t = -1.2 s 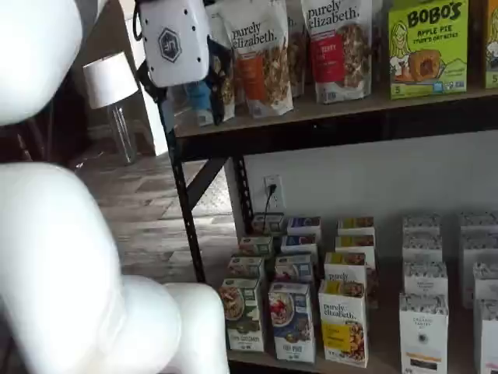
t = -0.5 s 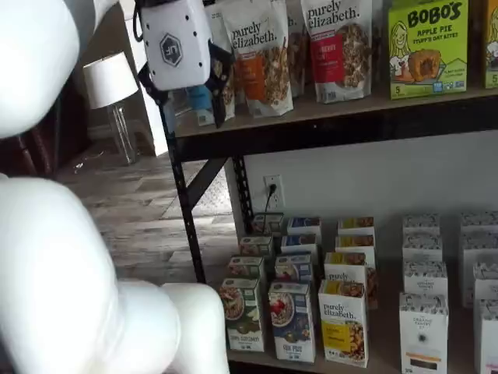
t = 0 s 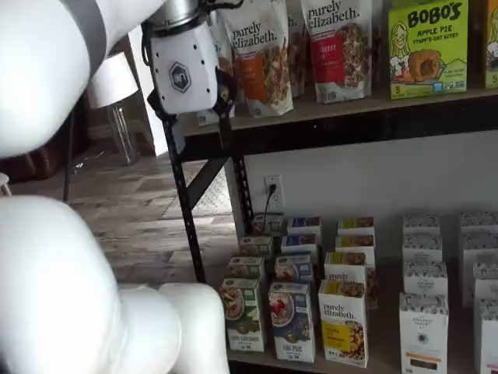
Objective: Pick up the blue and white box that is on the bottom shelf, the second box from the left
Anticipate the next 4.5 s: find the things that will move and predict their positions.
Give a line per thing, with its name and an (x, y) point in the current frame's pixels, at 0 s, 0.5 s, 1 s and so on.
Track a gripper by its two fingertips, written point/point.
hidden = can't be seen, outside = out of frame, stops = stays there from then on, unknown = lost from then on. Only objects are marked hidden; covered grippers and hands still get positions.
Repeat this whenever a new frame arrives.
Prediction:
gripper: (181, 145)/(224, 141) (190, 172)/(231, 170) (196, 202)/(236, 201) (206, 228)/(244, 226) (210, 240)/(247, 240) (215, 258)/(249, 257) (216, 277)/(249, 275) (222, 286)/(254, 284) (232, 295)/(263, 295) (243, 299)/(273, 299)

